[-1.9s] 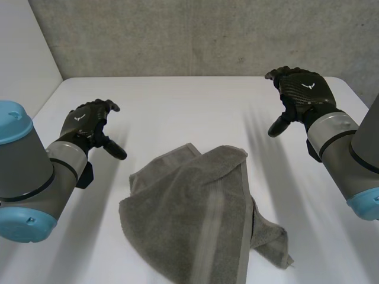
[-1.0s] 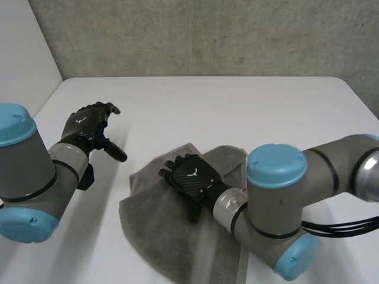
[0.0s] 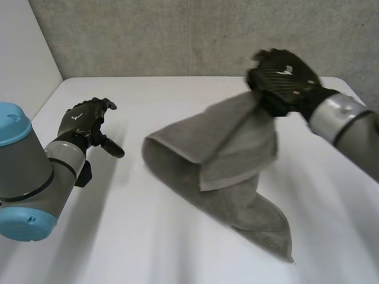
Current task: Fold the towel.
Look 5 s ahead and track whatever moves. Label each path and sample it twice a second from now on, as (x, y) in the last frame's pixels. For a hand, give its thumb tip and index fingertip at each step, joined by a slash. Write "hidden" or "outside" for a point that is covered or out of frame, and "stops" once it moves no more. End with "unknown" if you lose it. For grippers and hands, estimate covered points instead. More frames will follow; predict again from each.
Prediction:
grey towel: (224, 169) (238, 178) (246, 183) (246, 183) (246, 184) (247, 186) (233, 148) (210, 85) (206, 77) (197, 121) (192, 147)
left hand: (122, 154)/(115, 108) (129, 161)/(125, 115) (134, 166)/(131, 121) (139, 167)/(138, 122) (150, 166)/(152, 125) (170, 166)/(174, 144) outside outside (133, 52)/(141, 35) (133, 119)/(140, 106) (133, 158)/(139, 146)
right hand: (261, 101)/(250, 86) (269, 143)/(251, 105) (262, 174)/(242, 129) (244, 171)/(230, 144) (246, 149)/(236, 136) (254, 155)/(243, 144) outside outside (268, 48)/(260, 30) (268, 124)/(261, 96) (267, 172)/(262, 139)

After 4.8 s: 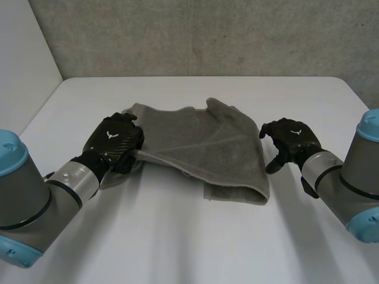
grey towel: (192, 148) (192, 147) (191, 146) (190, 144) (191, 142) (196, 138) (204, 133) (194, 115) (188, 114) (202, 142) (204, 144)
left hand: (133, 160)/(140, 148) (132, 155)/(138, 142) (130, 149)/(136, 136) (128, 146)/(134, 132) (127, 144)/(132, 130) (124, 135)/(129, 120) (121, 114)/(126, 99) (115, 96)/(120, 80) (116, 116)/(123, 100) (129, 172)/(137, 160) (120, 172)/(128, 159)
right hand: (268, 170)/(261, 136) (265, 175)/(263, 142) (262, 180)/(265, 148) (263, 181)/(269, 153) (274, 163)/(275, 145) (284, 131)/(280, 119) (285, 103)/(281, 91) (282, 93)/(277, 81) (283, 116)/(277, 104) (293, 159)/(287, 148) (300, 159)/(295, 149)

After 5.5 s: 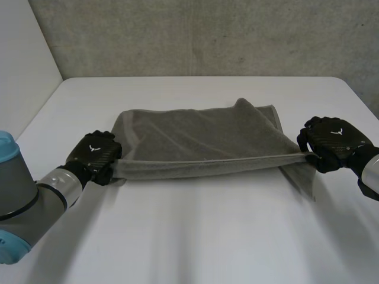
grey towel: (206, 145) (208, 126) (208, 127) (200, 137) (194, 148) (192, 153) (196, 150) (201, 145) (204, 142) (204, 148) (205, 152)
left hand: (111, 173)/(118, 159) (86, 109)/(92, 95) (95, 106)/(100, 92) (88, 113)/(93, 100) (74, 120)/(78, 110) (70, 124)/(74, 114) (68, 123)/(73, 113) (67, 122)/(71, 110) (65, 122)/(70, 111) (67, 130)/(71, 119) (78, 139)/(83, 121)
right hand: (308, 159)/(303, 149) (322, 114)/(318, 104) (302, 92)/(297, 81) (297, 112)/(290, 101) (297, 146)/(293, 137) (298, 174)/(298, 166) (313, 159)/(312, 150) (331, 132)/(329, 123) (347, 114)/(343, 105) (352, 128)/(346, 119) (340, 136)/(331, 120)

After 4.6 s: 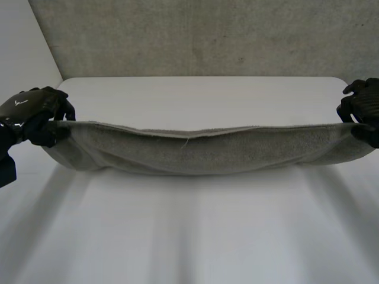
grey towel: (204, 149) (205, 152) (206, 155) (206, 158) (206, 158) (206, 158) (210, 159) (222, 161) (220, 163) (207, 165) (207, 165)
left hand: (67, 132)/(72, 121) (81, 141)/(86, 121) (94, 151)/(100, 122) (105, 159)/(111, 122) (103, 163)/(109, 123) (101, 166)/(107, 124) (100, 169)/(106, 124) (100, 170)/(106, 124) (100, 170)/(106, 124) (127, 165)/(135, 117) (167, 156)/(177, 106)
right hand: (353, 131)/(347, 121) (336, 137)/(327, 120) (320, 142)/(307, 119) (307, 149)/(292, 121) (310, 160)/(298, 137) (314, 171)/(303, 153) (326, 169)/(319, 155) (310, 138)/(302, 124) (221, 134)/(209, 118) (205, 174)/(188, 147) (273, 175)/(247, 133)

